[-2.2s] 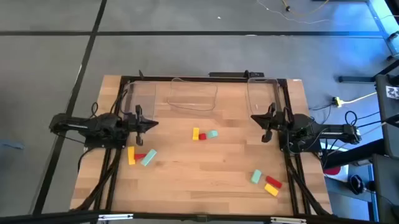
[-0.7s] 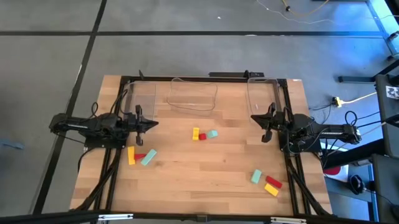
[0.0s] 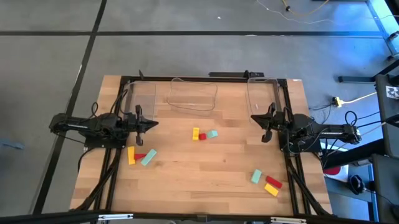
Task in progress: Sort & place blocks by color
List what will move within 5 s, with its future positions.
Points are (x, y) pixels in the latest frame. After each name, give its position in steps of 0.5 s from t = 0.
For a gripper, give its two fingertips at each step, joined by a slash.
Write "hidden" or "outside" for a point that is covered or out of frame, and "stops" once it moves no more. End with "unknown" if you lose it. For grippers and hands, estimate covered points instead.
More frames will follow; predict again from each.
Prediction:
robot's right gripper: (251, 117)/(251, 116) (251, 117)/(251, 116) (251, 117)/(251, 116) (251, 117)/(251, 116) (251, 117)/(251, 116) (251, 116)/(251, 116) (255, 113)/(255, 112) (258, 126)/(254, 116) (257, 155)/(257, 148) (262, 167)/(271, 161) (250, 177)/(260, 174)

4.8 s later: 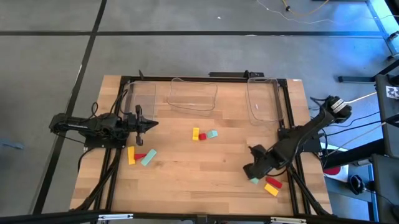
short teal block: (256, 176) hidden hidden hidden hidden hidden (228, 129) (235, 116) (234, 109) (248, 82) hidden
robot's right gripper: (252, 173)/(261, 169) (253, 176)/(263, 175) (250, 177)/(260, 177) (251, 178)/(260, 177) (255, 181)/(262, 179) (249, 170)/(253, 166) (228, 141)/(229, 137) (232, 120)/(231, 115) (231, 114)/(231, 108) (247, 85)/(251, 82) (257, 95)/(261, 92)

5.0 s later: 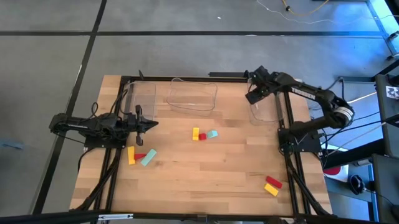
robot's left gripper: (158, 123)/(158, 123) (158, 123)/(158, 123) (158, 123)/(158, 123) (158, 123)/(158, 123) (158, 123)/(158, 123) (158, 123)/(158, 123) (158, 123)/(158, 123) (157, 121)/(157, 121) (152, 113)/(152, 115) (165, 106)/(166, 112) (165, 107)/(167, 112)
robot's right gripper: (257, 95)/(261, 92) (258, 98)/(262, 96) (256, 100)/(260, 97) (255, 101)/(264, 97) (255, 95)/(264, 90) (238, 98)/(240, 90) stops

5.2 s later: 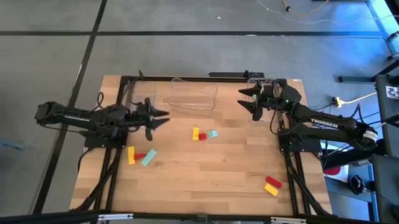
robot's left gripper: (169, 114)/(170, 119) (163, 140)/(164, 144) (153, 157)/(156, 161) (153, 152)/(155, 156) (151, 149)/(153, 154) (149, 148)/(151, 152) (153, 150)/(153, 151) (149, 147)/(151, 151) (152, 147)/(157, 155) (148, 150)/(154, 157) (149, 152)/(154, 159)

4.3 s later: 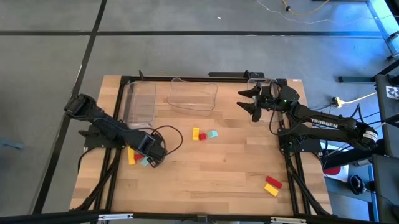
long teal block: (148, 157) (148, 157) (148, 157) (148, 157) hidden (187, 112) (180, 111) (182, 109) (191, 108) (195, 111) (195, 111)
robot's left gripper: (147, 150)/(153, 156) (150, 151)/(155, 157) (149, 153)/(154, 160) (152, 153)/(154, 157) (180, 134)/(181, 139) (187, 108)/(187, 113) (180, 107)/(181, 111) (181, 104)/(182, 109) (194, 107)/(194, 112) stops
robot's right gripper: (237, 103)/(238, 93) (237, 103)/(238, 93) (237, 103)/(238, 93) (237, 103)/(238, 93) (237, 102)/(238, 93) (236, 103)/(238, 94) (236, 103)/(238, 93) (232, 106)/(233, 96) (213, 112)/(214, 101) (198, 119)/(197, 108) (193, 121)/(192, 110)

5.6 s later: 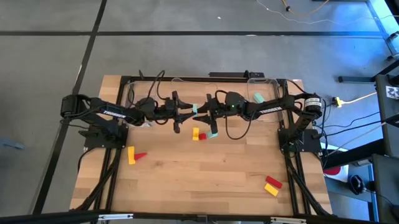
short teal block: (259, 98) (259, 98) hidden hidden (259, 98) (259, 98) (258, 102) (256, 110) stops
long teal block: (195, 111) (203, 107) (233, 91) (239, 88) (261, 90) (263, 94) (265, 96) hidden (266, 96) stops
robot's left gripper: (196, 107)/(196, 113) (190, 106)/(190, 113) (173, 99)/(174, 106) stops
robot's right gripper: (193, 118)/(192, 113) (199, 113)/(199, 108) (227, 97)/(229, 92) (233, 94)/(236, 90) (260, 100)/(264, 99) (259, 102)/(265, 101) (256, 100)/(262, 99) (238, 95)/(242, 91) (232, 111)/(232, 104) stops

